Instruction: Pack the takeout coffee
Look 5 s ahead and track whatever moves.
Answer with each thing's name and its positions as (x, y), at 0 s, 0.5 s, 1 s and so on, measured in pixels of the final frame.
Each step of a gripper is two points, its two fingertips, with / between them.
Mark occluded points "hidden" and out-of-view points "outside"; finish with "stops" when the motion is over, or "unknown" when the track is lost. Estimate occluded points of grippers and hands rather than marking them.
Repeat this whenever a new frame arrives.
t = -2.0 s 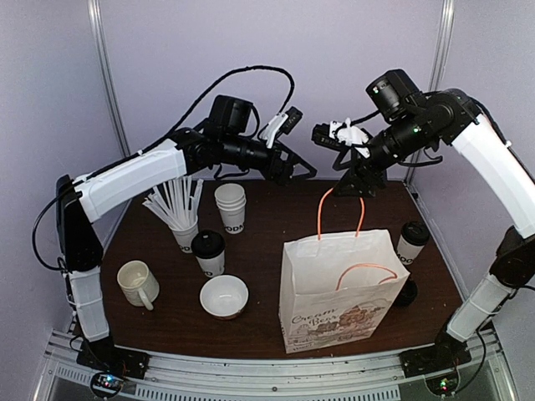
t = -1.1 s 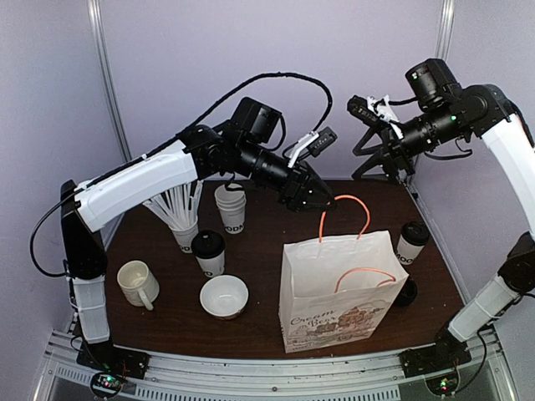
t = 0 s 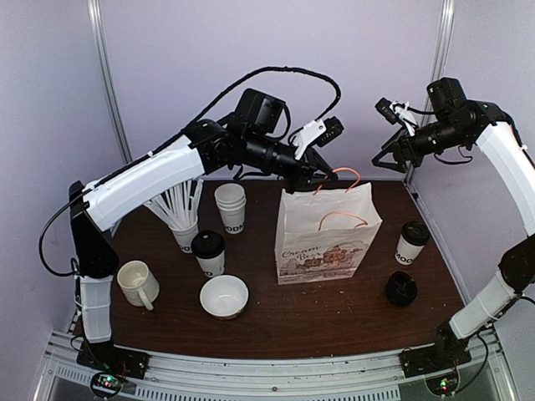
white paper bag with orange handles: (324, 236) (329, 247) (333, 274) (334, 282) (331, 261) (327, 244) (328, 245) (328, 245) (328, 245) (328, 245) (326, 241)
white coffee cup with black lid: (412, 243) (412, 243) (412, 243) (412, 243) (412, 243) (412, 243) (412, 243) (412, 243) (412, 243) (409, 202) (406, 158)
brown cardboard cup carrier: hidden (322, 257) (324, 267) (325, 272) (323, 266) hidden hidden hidden hidden (321, 262) hidden
robot's left gripper: (336, 180)/(336, 180) (342, 211)/(342, 211) (350, 234)/(350, 234) (353, 241)/(353, 241) (349, 215)/(349, 215) (337, 203)/(337, 203) (339, 200)/(339, 200) (340, 200)/(340, 201) (340, 201)/(340, 201) (341, 196)/(341, 196) (337, 186)/(337, 186)
robot's right gripper: (374, 162)/(384, 149) (376, 174)/(385, 162) (380, 190)/(390, 176) (383, 196)/(394, 181) (414, 218)/(429, 202) (420, 234)/(428, 218) (417, 238)/(423, 222) (415, 238)/(419, 222) (415, 239)/(418, 224) (419, 219)/(424, 202) (429, 168)/(432, 143)

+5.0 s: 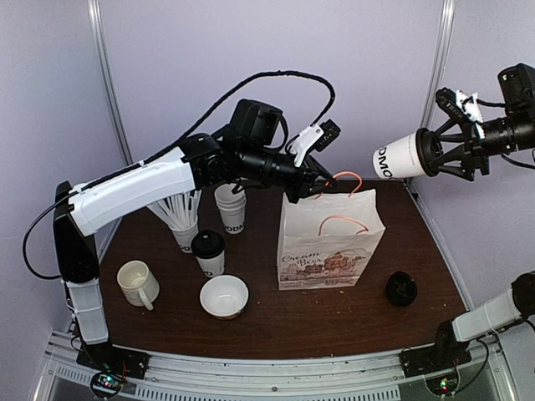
white paper bag with orange handles: (326, 241) (326, 241) (327, 245) (328, 248) (328, 251) (330, 260) (330, 262) (332, 274) (332, 273) (332, 272) (336, 284)
white coffee cup with black lid: (406, 156) (385, 183) (353, 209) (335, 239) (338, 254) (342, 265) (344, 267) (349, 271) (349, 270) (349, 270) (353, 279)
brown cardboard cup carrier: hidden hidden (321, 262) (322, 261) (322, 261) (324, 263) (324, 263) (327, 267) (327, 267) (326, 267) (329, 273)
robot's left gripper: (336, 185)/(337, 186) (335, 184)/(335, 184) (336, 180)/(336, 180) (334, 178)/(334, 178) (325, 165)/(341, 179) (293, 131)/(314, 146) (287, 162)/(308, 176) (293, 173)/(312, 185) (297, 180)/(314, 191) (304, 199)/(320, 211) (316, 237)/(330, 254)
robot's right gripper: (430, 165)/(433, 138) (417, 190)/(410, 160) (381, 216)/(374, 184) (345, 244)/(338, 212) (356, 258)/(348, 225) (363, 283)/(351, 251) (362, 276)/(353, 245) (368, 282)/(360, 252) (365, 286)/(357, 256) (363, 280)/(356, 250) (372, 294)/(363, 263)

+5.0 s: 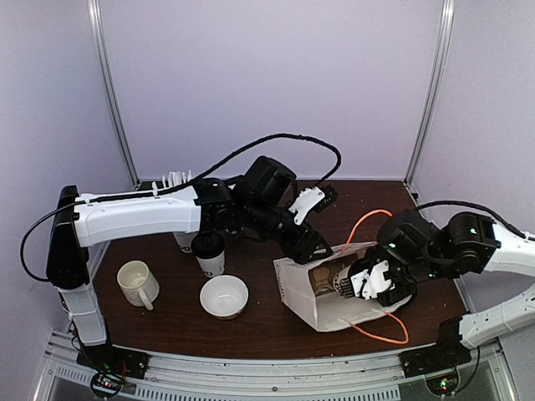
white paper bag with orange handles: (336, 284) (338, 282) (337, 280) (338, 281) (333, 260) (323, 241) (320, 237) (327, 232) stops
white coffee cup with black lid: (353, 279) (354, 269) (351, 262) (346, 265) (338, 263) hidden hidden hidden hidden hidden hidden
robot's left gripper: (316, 237)/(330, 254) (316, 237)/(330, 254) (319, 236)/(333, 252) (318, 239)/(332, 256) (286, 206)/(302, 225) (264, 211)/(281, 230) (252, 205)/(269, 222) (249, 206)/(266, 224) (234, 207)/(252, 226) (261, 169)/(279, 185) (306, 150)/(319, 160)
robot's right gripper: (372, 294)/(363, 263) (372, 287)/(365, 257) (365, 281)/(360, 251) (359, 284)/(353, 255) (350, 277)/(343, 249) (338, 256)/(335, 232) (339, 258)/(335, 234) (341, 254)/(337, 222) (341, 256)/(337, 226) (338, 258)/(333, 241) (337, 258)/(333, 239)

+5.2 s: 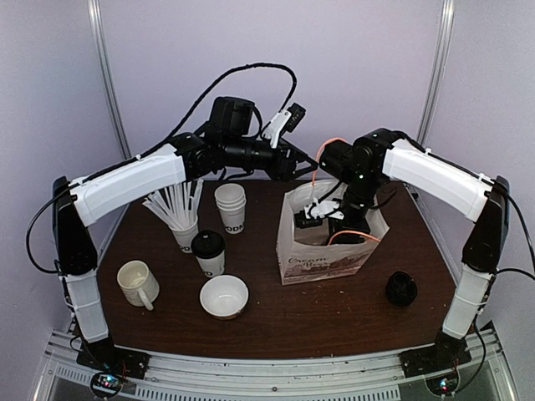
white paper bag with orange handles: (329, 233) (330, 234) (327, 235) (319, 232) (319, 230) stops
white coffee cup with black lid: (210, 253) (210, 253) (210, 253) (210, 253) (210, 253) (210, 253) (210, 253) (210, 253) (210, 253) (210, 250) (212, 240)
robot's left gripper: (307, 159)/(317, 167) (318, 162)/(318, 162) (319, 163)/(319, 163) (314, 160)/(315, 160) (296, 151)/(310, 159) (199, 160)/(227, 181) (192, 221)/(219, 240) (191, 225)/(218, 243) (193, 231)/(218, 247) (197, 237)/(218, 250) (198, 237)/(218, 248)
robot's right gripper: (338, 258)/(333, 239) (339, 265)/(333, 245) (335, 256)/(328, 233) (333, 224)/(330, 198) (344, 201)/(344, 174) (381, 174)/(392, 154) (375, 182)/(385, 165) (373, 183)/(383, 166) (372, 185)/(381, 168) (372, 185)/(381, 168) (370, 169)/(380, 153)

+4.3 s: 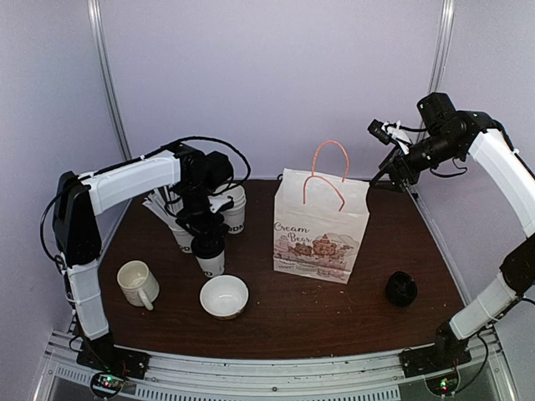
white paper bag with orange handles: (319, 226) (319, 226) (319, 226) (318, 230) (316, 235) (313, 251) (310, 269) (310, 273) (310, 273) (308, 272) (306, 271)
white coffee cup with black lid: hidden hidden hidden hidden (334, 252) (332, 260) (330, 269) stops
white coffee cup with black lid: (210, 253) (212, 243) (213, 233) (229, 208) (253, 173) (277, 206) (293, 243) hidden hidden hidden hidden
robot's left gripper: (195, 235)/(218, 249) (198, 238)/(218, 250) (195, 220)/(215, 231) (197, 187)/(217, 198) (220, 151)/(237, 169) (258, 199)/(263, 236) (273, 219)/(271, 264) (285, 245)/(273, 284) (295, 251)/(279, 285) (298, 247)/(285, 279) (298, 248)/(286, 279)
robot's right gripper: (372, 185)/(381, 168) (372, 180)/(381, 164) (352, 160)/(359, 148) (342, 151)/(343, 150) (333, 166)/(333, 166) (329, 197)/(329, 197) (332, 222)/(332, 222) (330, 228)/(330, 228) (330, 229)/(330, 229) (328, 226)/(328, 226) (326, 223)/(326, 223)

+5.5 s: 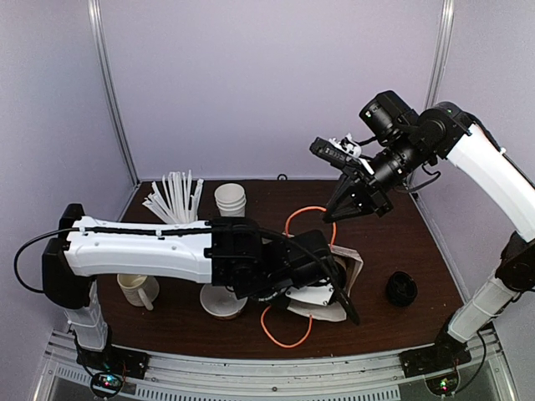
white paper bag with orange handles: (305, 272) (307, 268) (308, 268) (311, 269) (310, 270) (311, 270) (312, 267) (313, 263) (313, 260) (313, 257) (313, 254)
robot's left gripper: (296, 255)/(283, 286) (292, 242)/(282, 273) (298, 244)/(288, 274) (295, 244)/(286, 273) (294, 248)/(285, 276) (295, 245)/(287, 273) (298, 242)/(290, 269) (298, 238)/(291, 265) stops
robot's right gripper: (324, 220)/(324, 219) (325, 222)/(325, 222) (326, 225)/(326, 225) (324, 227)/(324, 226) (324, 228)/(324, 227) (322, 229)/(322, 229) (318, 222)/(318, 222) (344, 188)/(335, 175) (328, 206)/(330, 203) (321, 231)/(324, 229) (319, 238)/(322, 236)

